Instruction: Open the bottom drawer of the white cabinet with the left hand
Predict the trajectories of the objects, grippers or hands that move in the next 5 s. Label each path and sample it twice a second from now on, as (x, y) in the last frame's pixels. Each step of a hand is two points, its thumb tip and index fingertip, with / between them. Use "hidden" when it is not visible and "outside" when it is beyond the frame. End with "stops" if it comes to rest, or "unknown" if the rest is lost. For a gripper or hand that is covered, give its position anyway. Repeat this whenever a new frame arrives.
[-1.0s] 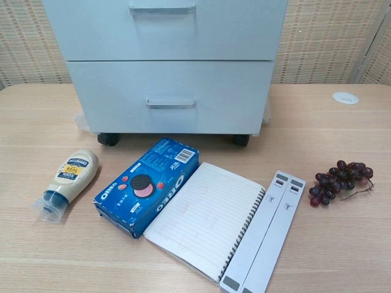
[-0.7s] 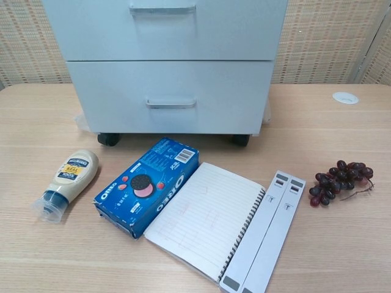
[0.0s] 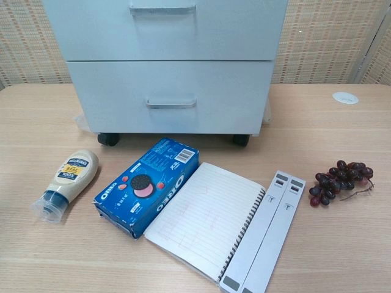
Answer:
white cabinet drawer with handle: (172, 96) (172, 96) (172, 96) (172, 96) (172, 96) (172, 97) (171, 99) (170, 103) (169, 108) (168, 113) (167, 119)
left robot hand: outside (46, 88)/(64, 68) (103, 97)/(126, 87) (136, 104)/(157, 93) (148, 108)/(166, 97) (147, 112)/(163, 104) (147, 116)/(162, 108) (143, 124)/(159, 115) (140, 132)/(157, 125) (139, 139)/(158, 132) (138, 151)/(159, 144)

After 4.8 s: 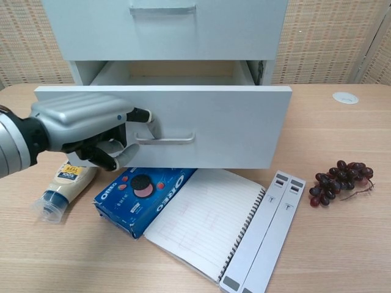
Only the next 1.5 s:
white cabinet drawer with handle: (167, 116) (166, 123) stops
left robot hand: (138, 146)/(157, 139) (139, 158)/(161, 151) (136, 155)/(162, 148) (76, 127)/(84, 138)

